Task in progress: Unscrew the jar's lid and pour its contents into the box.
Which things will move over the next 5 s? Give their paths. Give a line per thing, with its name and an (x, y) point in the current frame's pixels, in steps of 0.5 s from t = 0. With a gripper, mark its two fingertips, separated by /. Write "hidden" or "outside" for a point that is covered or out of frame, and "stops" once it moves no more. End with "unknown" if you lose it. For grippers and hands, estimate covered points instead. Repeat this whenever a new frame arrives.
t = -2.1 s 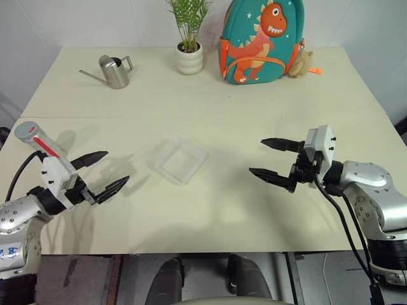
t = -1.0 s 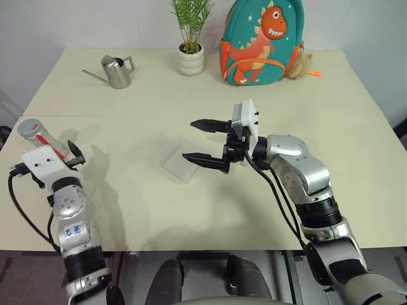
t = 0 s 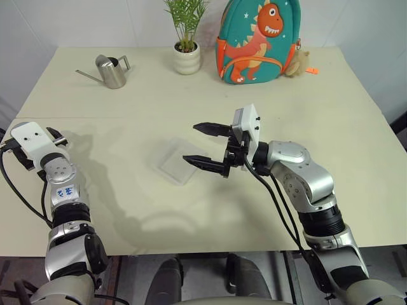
silver jar with red stripe: hidden (46, 135) (111, 112) (143, 128) (164, 137) (172, 147) (181, 157) (176, 149) (174, 145) (172, 141) (171, 142)
gray jar lid with red mark: (22, 130) (30, 121) (97, 92) (135, 108) (158, 116) (167, 126) (177, 135) (171, 126) (170, 123) (167, 119) (167, 121)
left gripper: (19, 137)/(47, 127) (32, 132)/(51, 128) (109, 104)/(127, 111) (145, 118)/(160, 131) (167, 125)/(180, 139) (177, 136)/(187, 154) (189, 147)/(195, 169) (184, 137)/(190, 158) (181, 133)/(188, 153) (178, 130)/(186, 148) (178, 131)/(186, 149)
right gripper: (193, 126)/(182, 156) (197, 126)/(185, 154) (194, 86)/(181, 120) (168, 92)/(157, 124) (148, 98)/(139, 126) (152, 113)/(153, 138) (156, 120)/(173, 156) (156, 104)/(172, 148) (162, 99)/(169, 139) (184, 90)/(183, 124) (168, 96)/(165, 130)

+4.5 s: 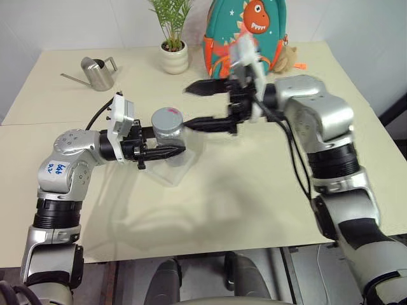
silver jar with red stripe: (172, 141) (171, 142) (171, 142) (172, 143) (172, 143) (172, 143) (170, 141) (160, 140) (151, 134) (142, 124) (151, 112)
gray jar lid with red mark: (167, 119) (167, 121) (167, 121) (167, 122) (168, 122) (168, 122) (164, 103) (238, 122) (265, 158) (263, 160) (267, 162)
left gripper: (178, 130)/(186, 148) (178, 131)/(186, 149) (178, 132)/(186, 151) (178, 132)/(186, 151) (179, 132)/(186, 151) (179, 132)/(186, 151) (177, 130)/(184, 149) (167, 131)/(176, 150) (159, 125)/(168, 142) (148, 116)/(158, 131) (157, 109)/(166, 116)
right gripper: (184, 90)/(183, 124) (168, 96)/(165, 130) (157, 100)/(153, 134) (165, 103)/(163, 136) (170, 105)/(168, 137) (163, 103)/(162, 135) (159, 95)/(156, 116) (238, 112)/(229, 129) (268, 145)/(254, 158) (248, 130)/(238, 156) (242, 127)/(231, 154)

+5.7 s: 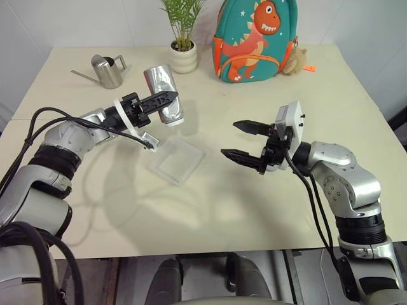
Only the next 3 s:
silver jar with red stripe: (164, 95) (158, 89) (127, 96) (79, 122) (62, 135) stops
gray jar lid with red mark: (272, 164) (268, 164) (264, 162) (260, 159) hidden hidden (261, 160)
left gripper: (170, 100)/(179, 94) (167, 96)/(169, 82) (129, 98)/(137, 88) (68, 118)/(93, 118) (48, 136)/(77, 134) (58, 149)/(86, 161) (85, 147)/(107, 173)
right gripper: (233, 124)/(221, 150) (231, 124)/(219, 150) (230, 128)/(219, 154) (224, 134)/(216, 162) (219, 136)/(212, 166) (222, 136)/(216, 165) (229, 135)/(223, 164)

